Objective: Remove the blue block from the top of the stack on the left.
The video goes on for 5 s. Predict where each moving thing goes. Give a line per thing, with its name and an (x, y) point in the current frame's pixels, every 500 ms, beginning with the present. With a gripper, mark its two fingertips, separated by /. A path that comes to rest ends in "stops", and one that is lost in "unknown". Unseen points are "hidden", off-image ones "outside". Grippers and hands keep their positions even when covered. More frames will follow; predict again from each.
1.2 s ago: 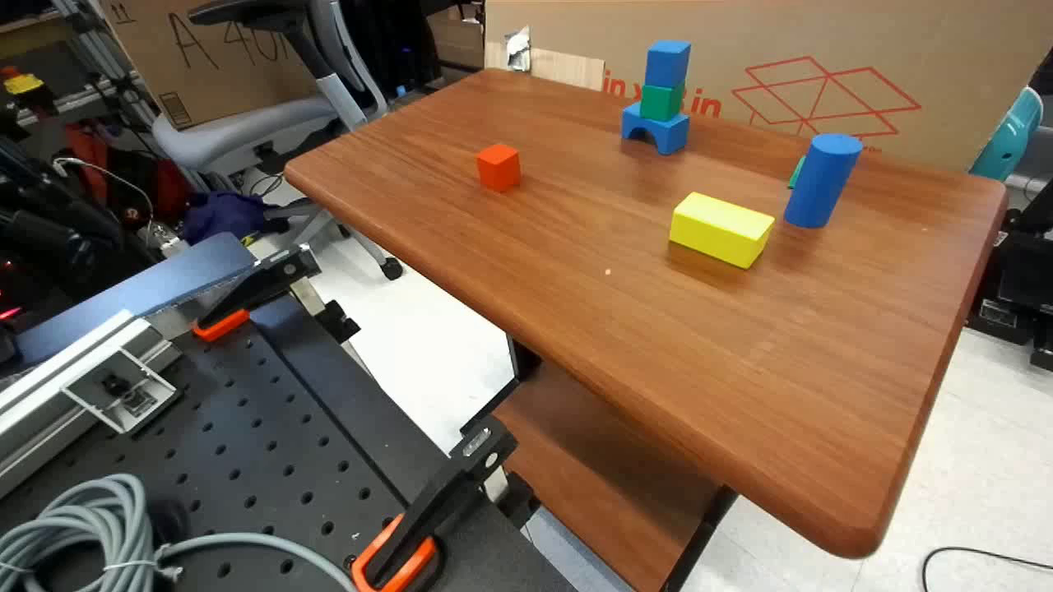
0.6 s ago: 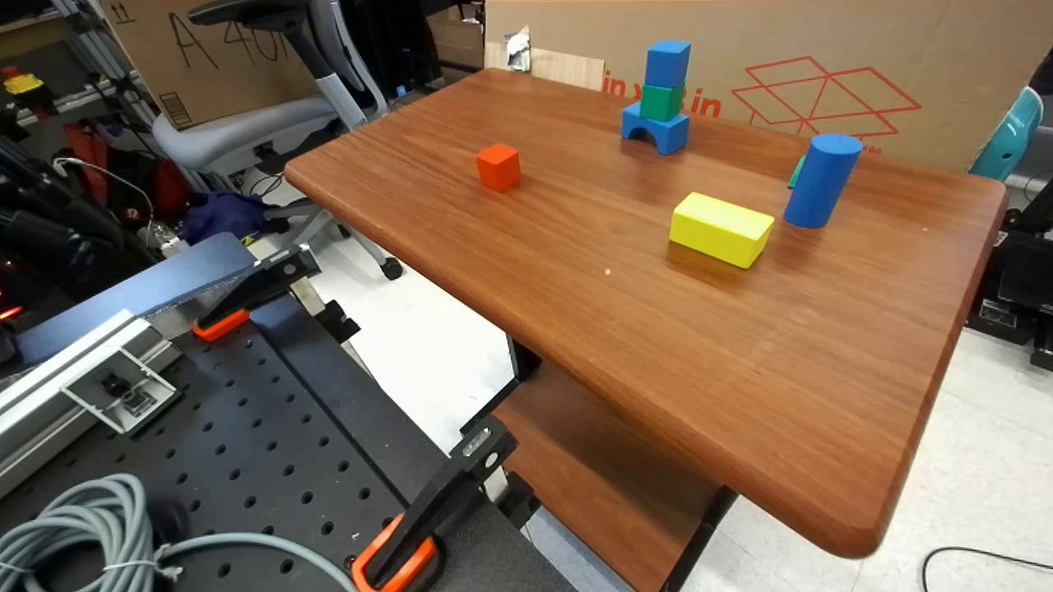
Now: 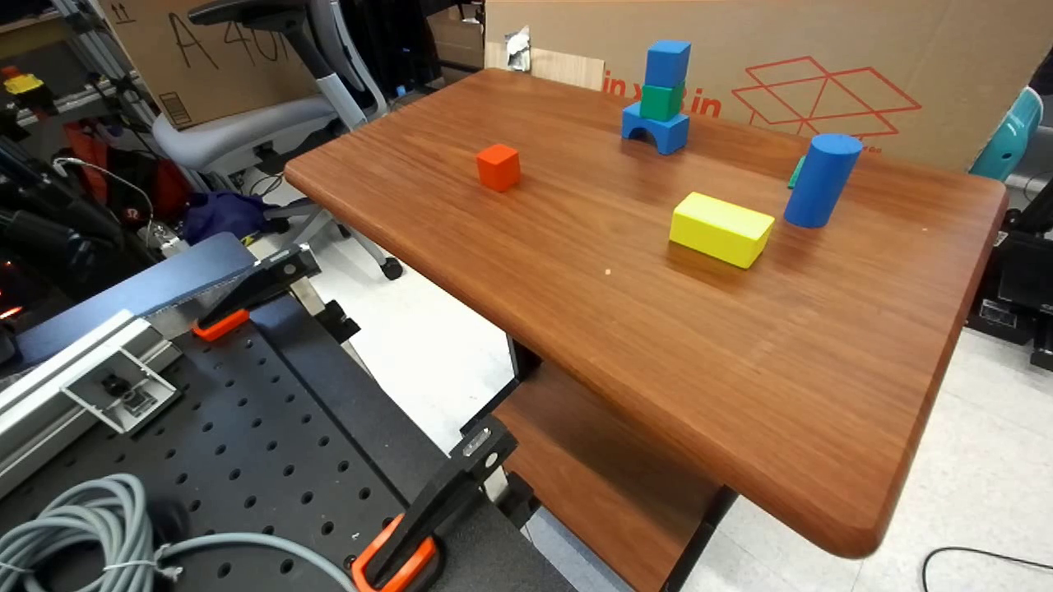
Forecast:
black robot gripper: outside outside outside outside outside outside outside (641, 46)/(736, 61) (633, 61)/(727, 76) (646, 64)/(692, 71) (645, 55)/(678, 61)

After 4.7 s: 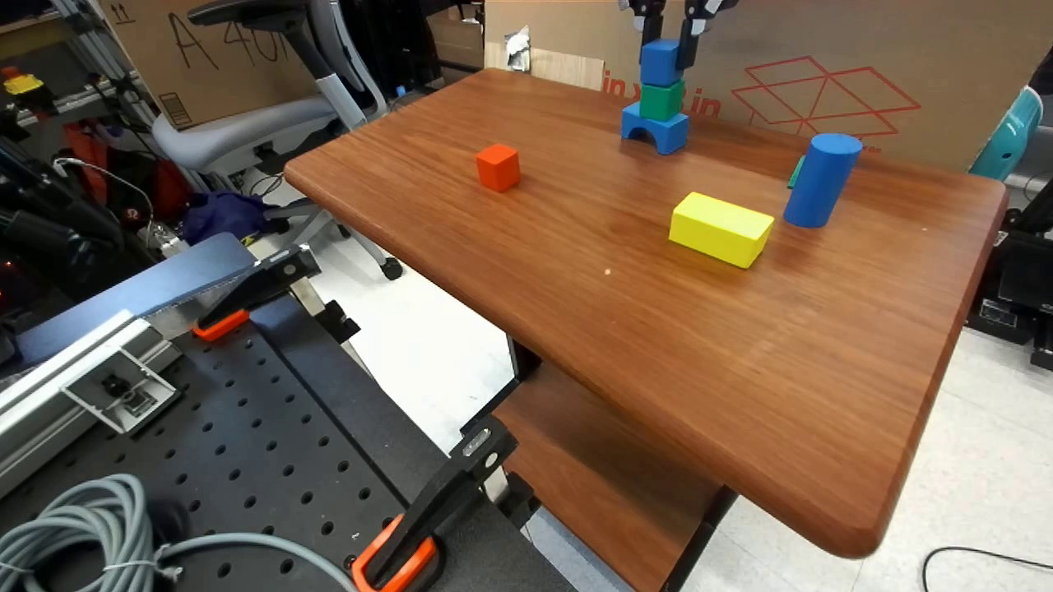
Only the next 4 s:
blue cube: (661, 63) (653, 54) (605, 71) (575, 109) (570, 115) (578, 133) stops
black robot gripper: (648, 63)/(681, 69) (640, 54)/(673, 59) (592, 71)/(625, 77) (562, 109)/(594, 115) (557, 112)/(588, 119) (565, 128)/(596, 136) (548, 122)/(609, 132) (520, 89)/(602, 98) (495, 51)/(586, 58)

